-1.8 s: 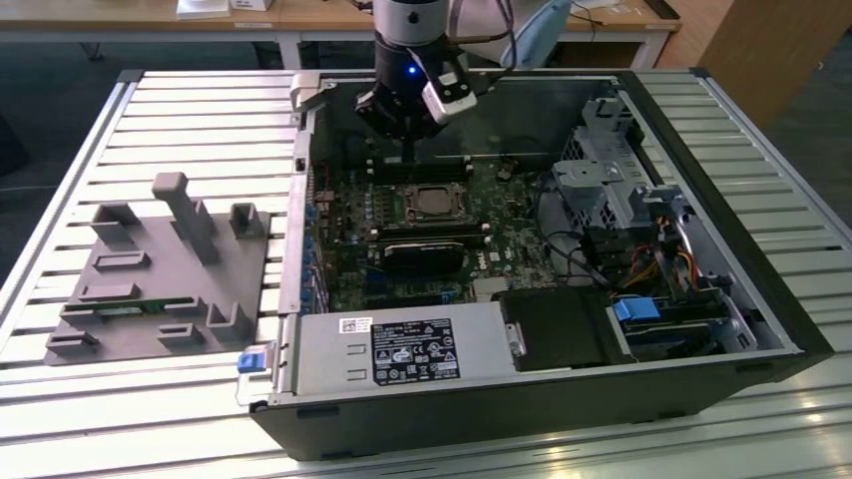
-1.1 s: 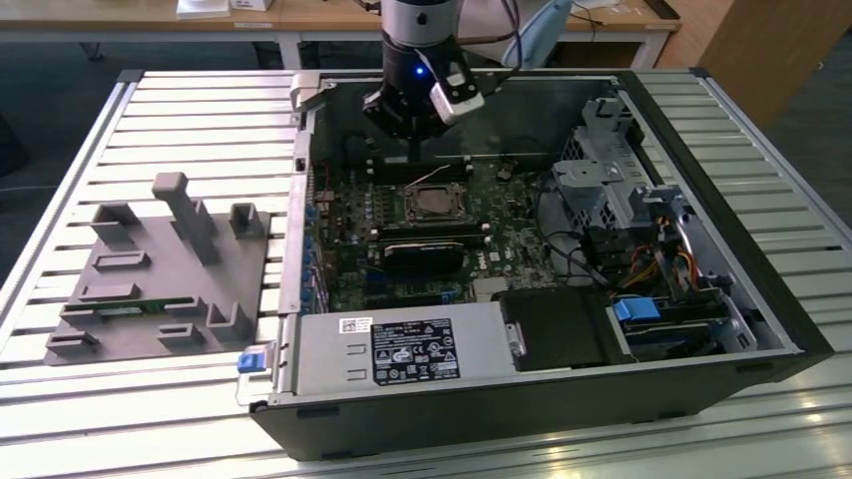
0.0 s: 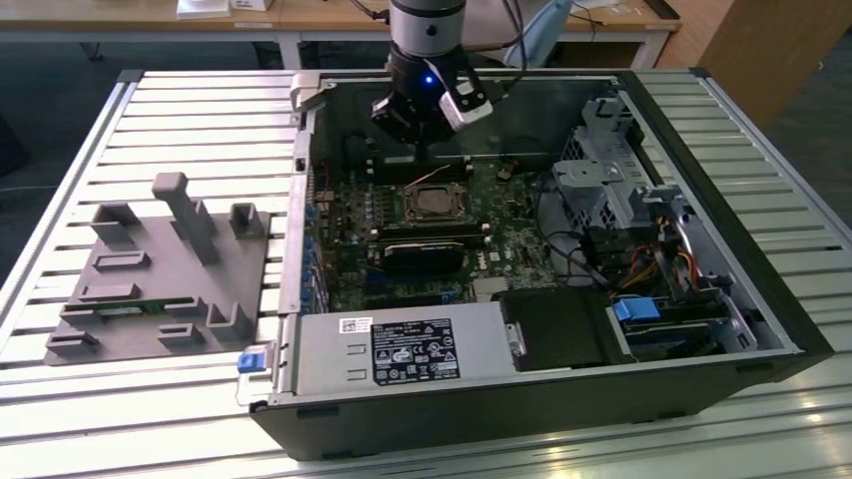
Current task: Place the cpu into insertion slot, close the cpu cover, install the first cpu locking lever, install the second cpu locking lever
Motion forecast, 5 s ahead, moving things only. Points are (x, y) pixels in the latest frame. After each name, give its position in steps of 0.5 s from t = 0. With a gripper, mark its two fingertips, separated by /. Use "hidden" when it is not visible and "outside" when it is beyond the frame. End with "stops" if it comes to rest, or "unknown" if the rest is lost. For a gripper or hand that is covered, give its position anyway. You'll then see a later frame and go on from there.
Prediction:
gripper: (425, 183)/(425, 183) (430, 185)/(429, 185) (432, 186)/(432, 186) (436, 187)/(436, 187) (440, 187)/(439, 187) (442, 188)/(442, 188) (446, 189)/(445, 189) (447, 191)/(446, 191) stops

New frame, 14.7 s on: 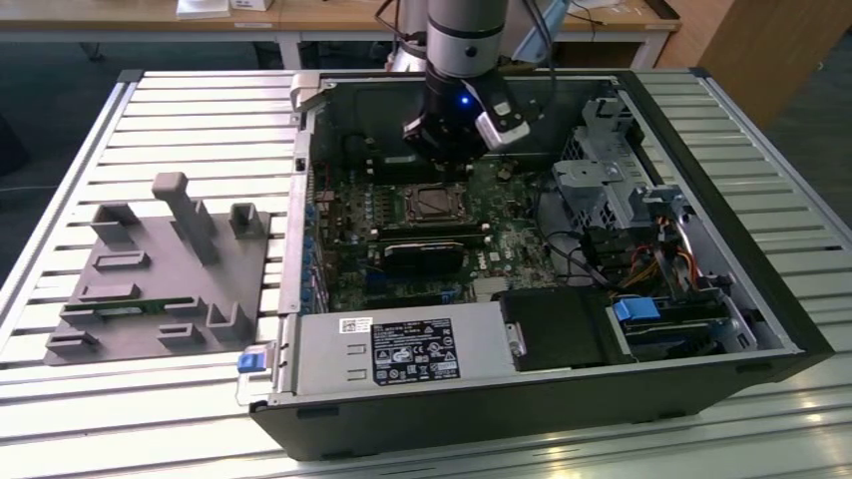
gripper: (455, 202)/(454, 202) (457, 209)/(456, 209) (457, 208)/(457, 208) (458, 208)/(457, 208) (459, 214)/(458, 214) (459, 214)/(458, 214) (459, 215)/(458, 215) (460, 219)/(459, 219) (459, 222)/(459, 222) (459, 225)/(459, 225) (460, 229)/(460, 229)

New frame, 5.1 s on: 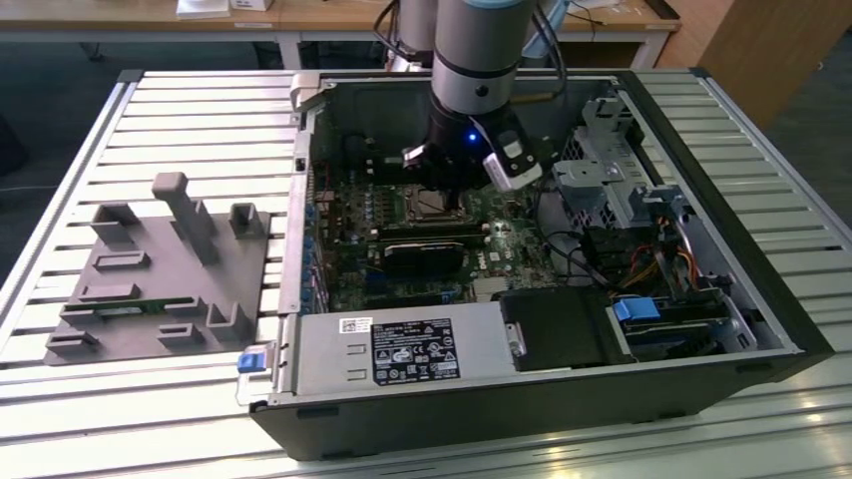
gripper: (460, 230)/(459, 230) (451, 232)/(451, 232) (443, 234)/(443, 234) (440, 237)/(440, 237) (440, 241)/(439, 241) (438, 243)/(437, 243) (435, 245)/(434, 245) (429, 244)/(429, 244) (428, 245)/(428, 245) stops

